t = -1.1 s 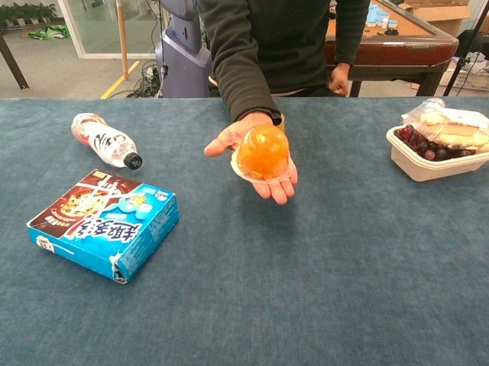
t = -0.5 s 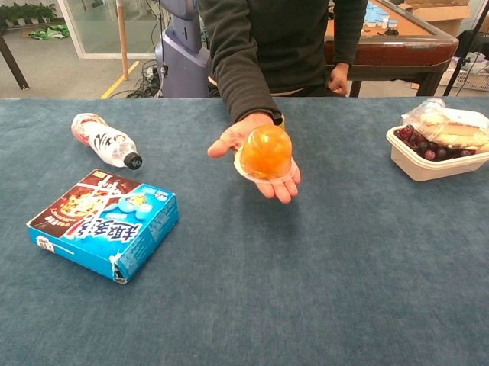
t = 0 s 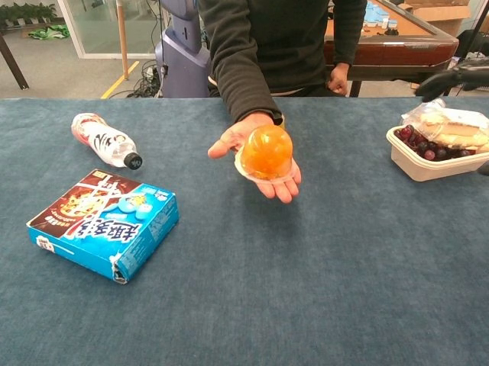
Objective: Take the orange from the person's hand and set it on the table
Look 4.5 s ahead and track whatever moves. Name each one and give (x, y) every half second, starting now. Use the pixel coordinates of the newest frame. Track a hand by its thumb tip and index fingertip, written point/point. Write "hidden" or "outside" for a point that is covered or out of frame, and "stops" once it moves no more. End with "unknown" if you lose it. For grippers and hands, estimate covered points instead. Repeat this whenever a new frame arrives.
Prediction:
orange jelly cup: (267, 154) (265, 153) (265, 153) (267, 150) (280, 127) (344, 118) (380, 146) (384, 183) (377, 193) (377, 194)
robot hand: (478, 171)/(416, 93) (355, 177)/(296, 99) (279, 178)/(234, 118) (266, 173)/(241, 147) (275, 145)/(253, 120) (339, 134)/(317, 110) (375, 161)/(352, 137) (379, 197)/(356, 173) (398, 177)/(360, 123) outside
human hand on the left: (210, 154)/(270, 197) (209, 155)/(269, 196) (208, 156)/(268, 196) (207, 159)/(269, 196) (207, 156)/(272, 188) (208, 157)/(272, 186) stops

